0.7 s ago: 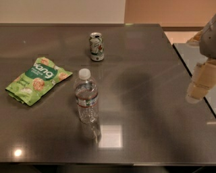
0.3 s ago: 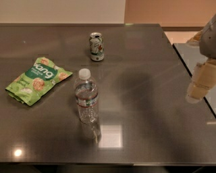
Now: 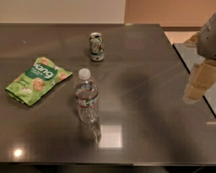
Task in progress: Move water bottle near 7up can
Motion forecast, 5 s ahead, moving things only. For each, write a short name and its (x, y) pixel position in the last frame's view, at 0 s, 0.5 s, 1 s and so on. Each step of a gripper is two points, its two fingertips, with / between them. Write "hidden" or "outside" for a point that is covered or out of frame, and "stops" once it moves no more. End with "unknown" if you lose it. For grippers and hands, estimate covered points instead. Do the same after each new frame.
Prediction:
clear plastic water bottle: (87, 97) (87, 97) (87, 97) (87, 97) (87, 97) (87, 97) (87, 97) (86, 98) (86, 98) (88, 94) (94, 80)
robot gripper: (187, 101)/(184, 44) (166, 107)/(164, 51) (144, 113)/(144, 57) (125, 118)/(126, 63) (112, 119)/(116, 65) (102, 118)/(108, 65) (94, 116)/(102, 64) (87, 111)/(95, 71) (80, 107)/(89, 78) (78, 99)/(86, 78) (84, 84)/(92, 65)

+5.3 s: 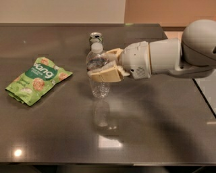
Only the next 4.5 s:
clear plastic water bottle: (99, 71) (106, 57) (106, 53) (106, 48) (109, 44) (113, 42) (116, 41) (116, 43) (114, 45) (113, 45)
robot gripper: (89, 74)/(97, 56) (96, 60)/(104, 43) (96, 55)/(104, 40) (97, 48)/(105, 36) (101, 43)/(108, 34) (104, 41)/(112, 33) (109, 40)/(116, 32) (108, 42)/(115, 34) (106, 44)/(113, 35) (106, 44)/(113, 35)

